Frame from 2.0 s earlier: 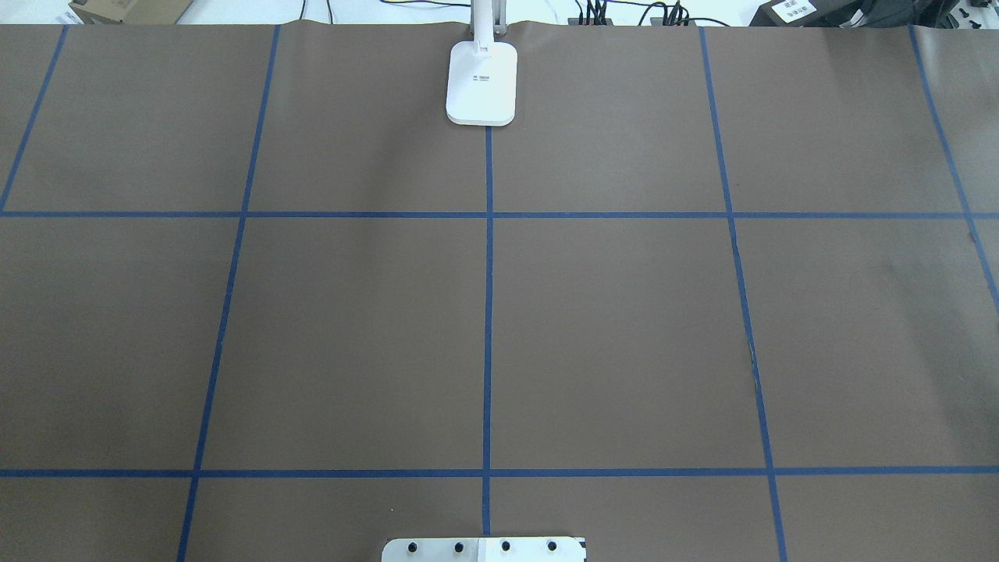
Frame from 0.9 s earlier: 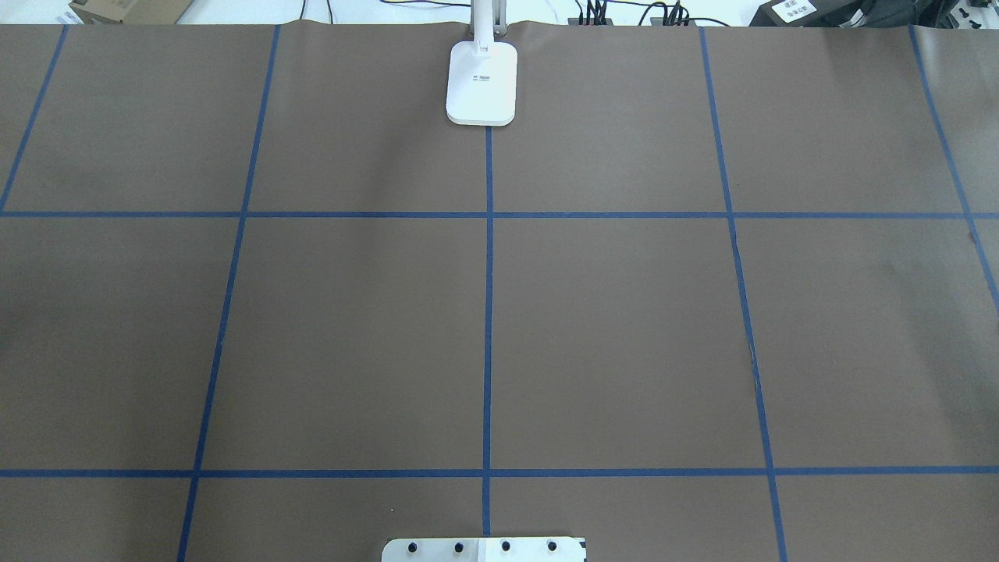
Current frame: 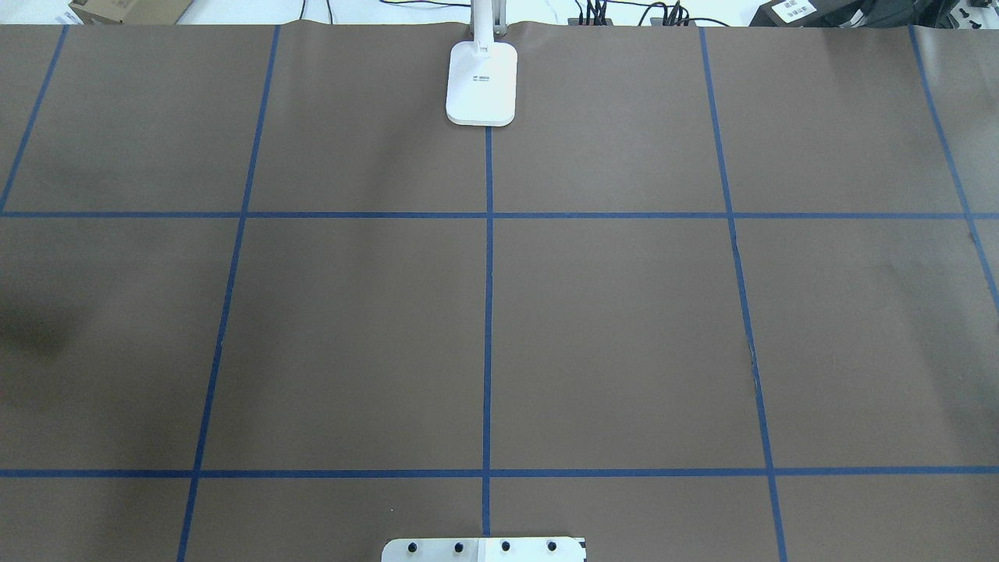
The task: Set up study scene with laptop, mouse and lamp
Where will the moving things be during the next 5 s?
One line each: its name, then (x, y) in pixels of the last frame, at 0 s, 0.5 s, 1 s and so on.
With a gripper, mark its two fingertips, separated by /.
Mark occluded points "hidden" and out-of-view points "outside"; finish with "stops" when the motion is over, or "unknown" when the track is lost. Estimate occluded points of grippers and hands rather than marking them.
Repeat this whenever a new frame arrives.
grey open laptop: hidden hidden (150, 162) (252, 182) (360, 201) (428, 198) (455, 193) (465, 189) (471, 185) stops
robot's left gripper: outside outside outside (150, 65)/(151, 63) (291, 99)/(292, 96) (377, 104)/(377, 101) (419, 107)/(419, 104) (438, 109)/(438, 106) (443, 102)/(443, 100) (447, 110)/(447, 107) (448, 128)/(446, 89)

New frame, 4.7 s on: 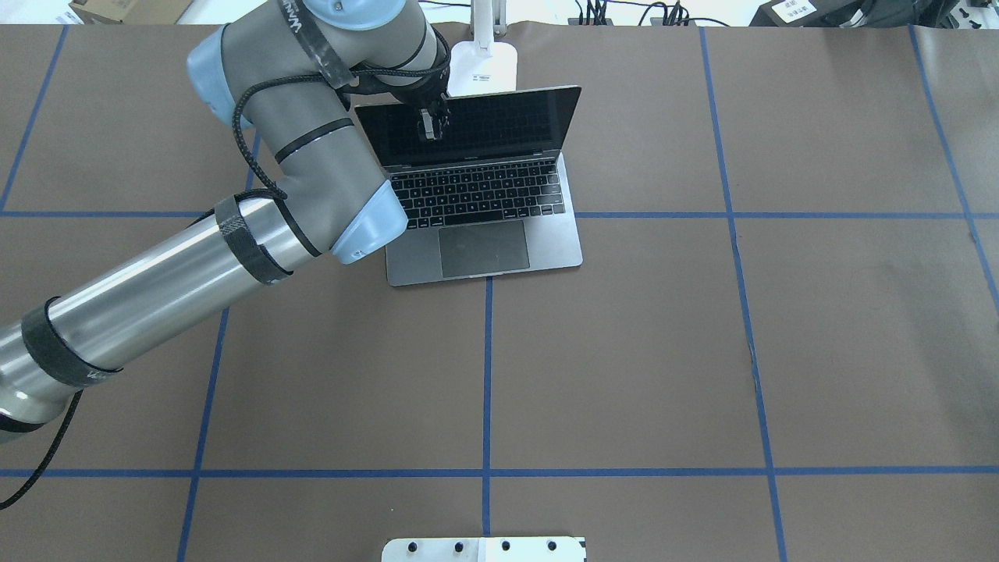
robot's left gripper: (447, 117)/(446, 106) (450, 131)/(448, 67) (361, 168)/(383, 99) (217, 211)/(275, 173) (62, 203)/(136, 203) outside outside outside outside outside outside

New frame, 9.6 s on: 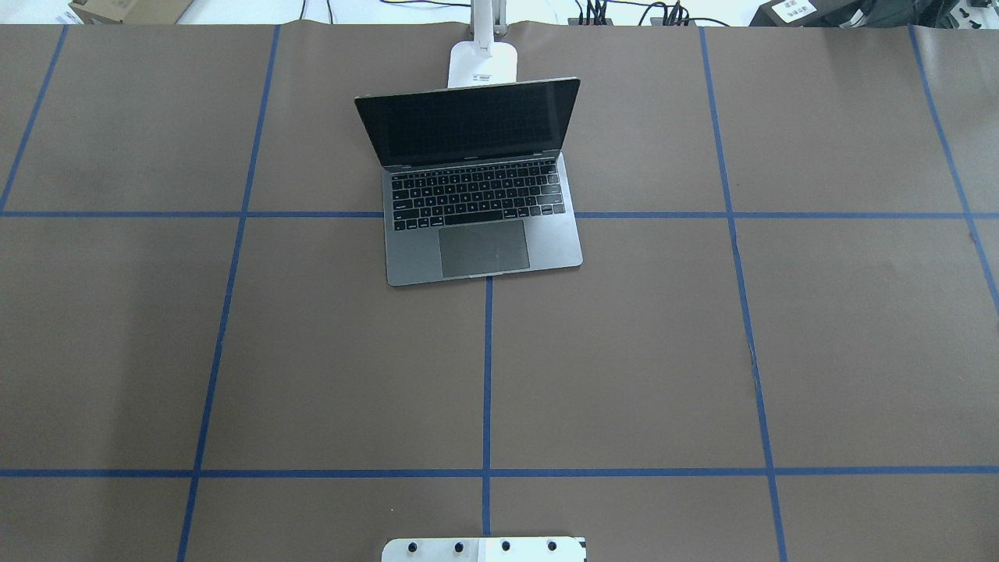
black mouse pad: hidden hidden hidden hidden hidden hidden hidden (994, 281) (968, 215) (841, 171) (738, 191)
robot's right gripper: outside outside outside outside outside outside outside outside outside (897, 134)/(897, 134) (775, 150)/(775, 150)

